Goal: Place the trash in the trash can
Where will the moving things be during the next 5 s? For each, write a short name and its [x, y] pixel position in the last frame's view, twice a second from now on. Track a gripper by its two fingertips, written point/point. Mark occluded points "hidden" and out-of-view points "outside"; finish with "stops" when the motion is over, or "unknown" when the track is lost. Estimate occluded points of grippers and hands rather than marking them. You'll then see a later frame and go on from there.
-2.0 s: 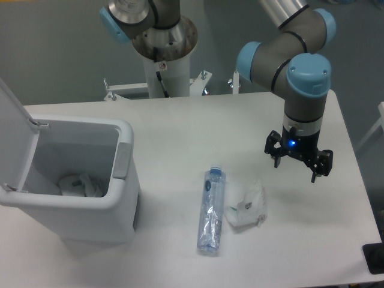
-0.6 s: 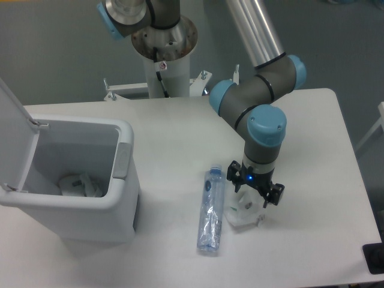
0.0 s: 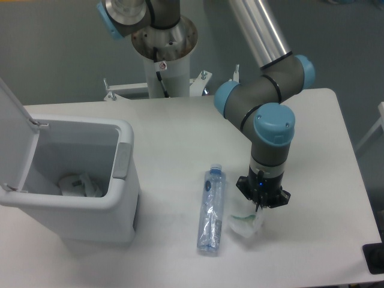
white plastic wrapper: [248, 220] [245, 225] [219, 220] [165, 203] [99, 178] [94, 176] [91, 182] stops
gripper: [261, 210]/[261, 210] [259, 221]/[259, 221] [244, 216]/[244, 216] [196, 192]/[196, 192] [101, 160]/[101, 160] [116, 159]/[74, 137] [191, 172]/[146, 156] [245, 202]/[203, 190] [252, 216]/[213, 204] [255, 229]/[218, 221] [242, 235]/[207, 226]

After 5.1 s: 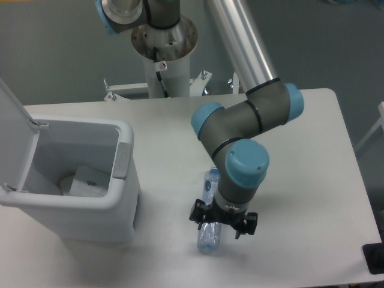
clear plastic bottle: [211, 211] [211, 211] [211, 211] [211, 211] [213, 210] [208, 205] [203, 200] [121, 167] [48, 154] [85, 160] [106, 167]
gripper: [236, 236]/[201, 227] [228, 236]/[195, 227] [225, 238]/[192, 230] [226, 238]/[193, 232] [210, 237]/[205, 236] [233, 236]/[228, 236] [210, 208]/[202, 205] [99, 151]/[91, 145] [52, 160]/[35, 144] [91, 172]/[50, 133] [218, 201]/[172, 174]

